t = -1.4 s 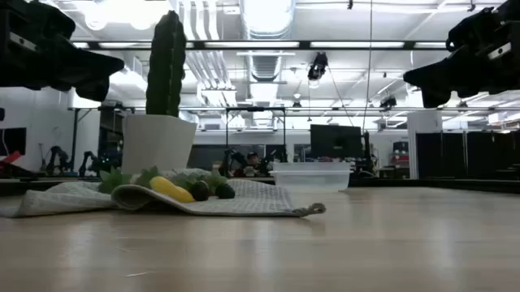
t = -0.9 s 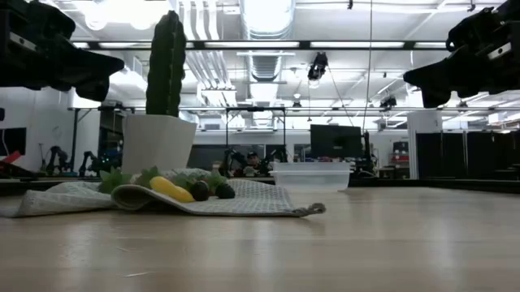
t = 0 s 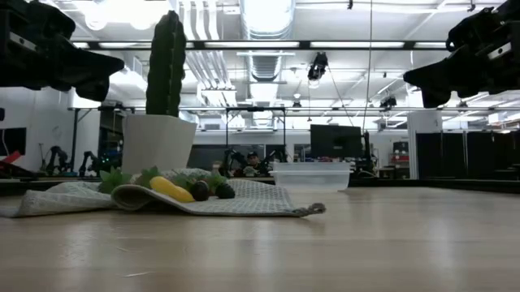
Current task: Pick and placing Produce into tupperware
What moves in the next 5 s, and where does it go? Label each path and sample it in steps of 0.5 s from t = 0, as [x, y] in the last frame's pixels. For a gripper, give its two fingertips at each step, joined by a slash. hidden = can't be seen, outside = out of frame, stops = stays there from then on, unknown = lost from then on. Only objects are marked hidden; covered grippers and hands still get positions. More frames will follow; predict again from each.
robot's right gripper: [403, 79]/[403, 79] [403, 79]/[403, 79] [404, 79]/[403, 79] [403, 79]/[403, 79] [403, 79]/[403, 79] [403, 79]/[403, 79] [403, 78]/[403, 78] [402, 68]/[402, 69] outside/[422, 10] outside outside/[468, 20]

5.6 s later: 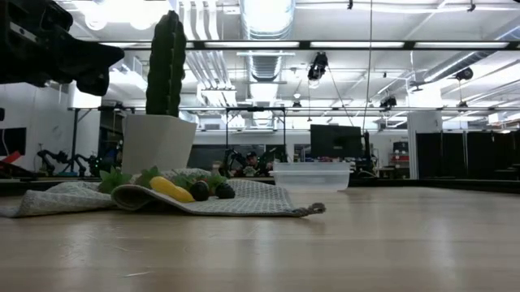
robot's right gripper: outside outside outside outside outside outside outside outside outside outside [412, 155]/[396, 140]

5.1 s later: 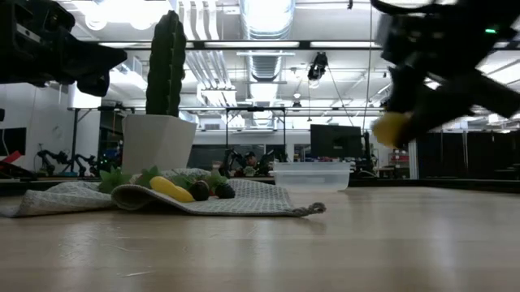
yellow fruit wedge: [392, 130] [321, 54] [314, 36] [314, 36] [314, 57] [314, 91] [314, 124] [317, 151] [321, 165] [327, 174] [333, 177]
robot's right gripper: [389, 141]/[379, 127] [314, 58]/[319, 57] [307, 39]/[312, 44] [303, 29]/[308, 33] [312, 64]/[317, 66] [302, 115]/[307, 119] [304, 135]/[309, 137] [314, 155]/[318, 156] [316, 170]/[320, 170] [321, 176]/[324, 175] [323, 179]/[326, 178]

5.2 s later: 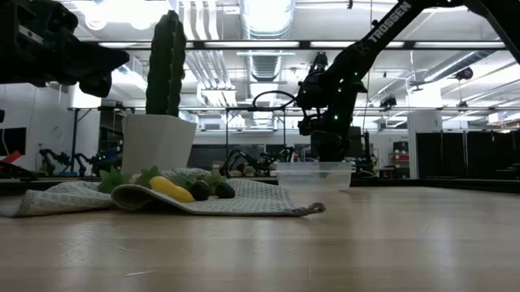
robot's right gripper: [322, 178]/[327, 177] [323, 172]/[328, 172] [319, 108]/[322, 115] outside outside/[362, 15] [346, 44]/[335, 58] [303, 89]/[294, 100] [248, 137]/[238, 138] [229, 186]/[223, 182] [229, 186]/[225, 181] [225, 184]/[221, 180]

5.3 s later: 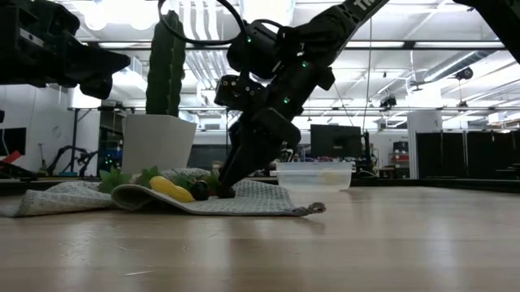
dark blackberry: [225, 191] [225, 191] [225, 191] [225, 191] [225, 191] [226, 188] [237, 157] [255, 108] [290, 112] [314, 144] [323, 160]
small yellow squash: [171, 190] [171, 190] [171, 190] [171, 190] [171, 190] [199, 195] [222, 198] [230, 199] stops
robot's right gripper: [226, 185]/[221, 181] [224, 189]/[220, 185] [225, 199]/[221, 195] [224, 196]/[221, 192] [223, 195]/[222, 193] [222, 189]/[221, 188] [222, 165]/[222, 164] [254, 111]/[254, 110] [291, 102]/[291, 103] [311, 145]/[311, 146] [329, 167]/[329, 167]

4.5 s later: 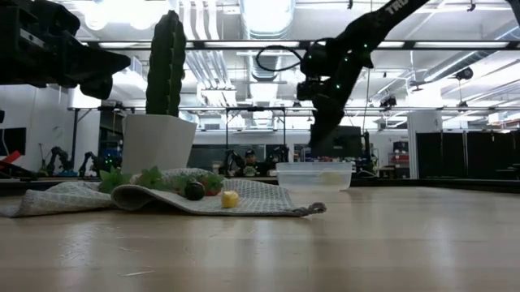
dark blackberry: [316, 146] [323, 161] [322, 169] [320, 177] [315, 180] stops
robot's right gripper: [312, 147]/[313, 147] [329, 168]/[329, 168] [330, 176]/[331, 175] [333, 178]/[333, 178] [328, 174]/[329, 174] [327, 171]/[328, 171] [310, 118]/[310, 121] [306, 20]/[299, 28] [286, 35]/[275, 41] [258, 77]/[243, 79] [244, 127]/[224, 123]

